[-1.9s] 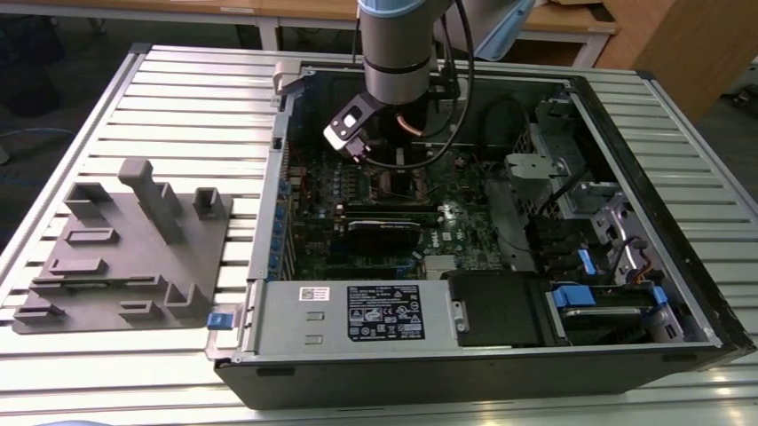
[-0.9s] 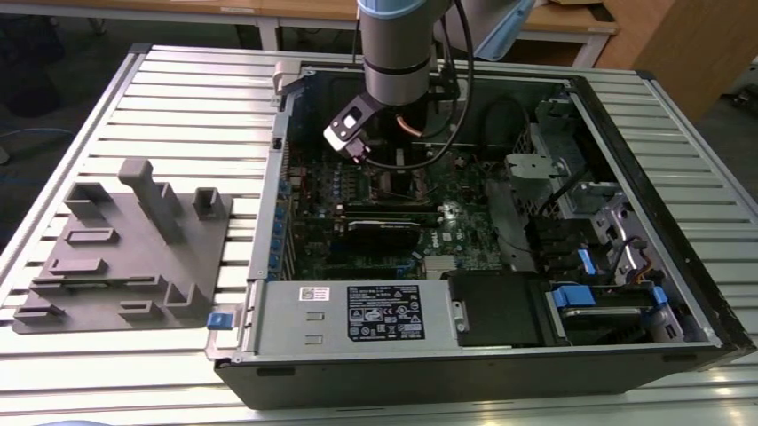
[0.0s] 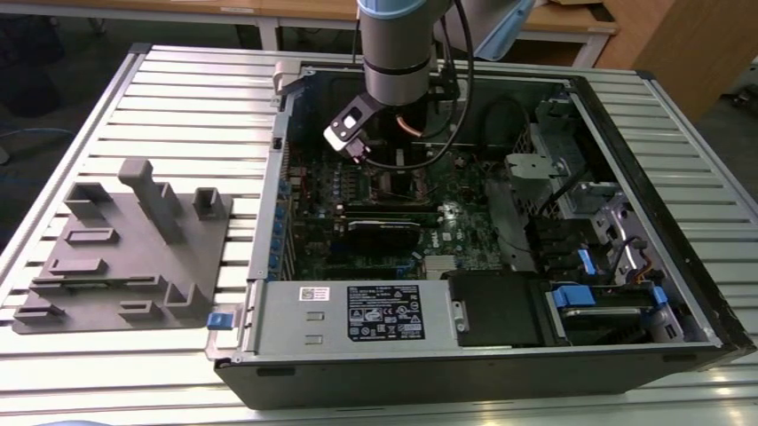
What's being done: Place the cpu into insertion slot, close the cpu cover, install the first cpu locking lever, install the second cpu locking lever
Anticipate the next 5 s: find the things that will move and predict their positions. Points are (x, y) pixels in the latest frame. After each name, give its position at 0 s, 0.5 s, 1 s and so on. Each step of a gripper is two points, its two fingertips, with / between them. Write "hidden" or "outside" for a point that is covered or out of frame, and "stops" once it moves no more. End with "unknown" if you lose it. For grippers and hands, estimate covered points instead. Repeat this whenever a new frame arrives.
gripper: (402, 204)/(399, 183) (402, 205)/(400, 182) (402, 205)/(399, 181) (402, 201)/(400, 176) (404, 194)/(401, 169) (404, 192)/(401, 167) (404, 192)/(401, 167) (404, 189)/(402, 171) (403, 186)/(402, 175) (403, 181)/(403, 180) (400, 181)/(400, 181)

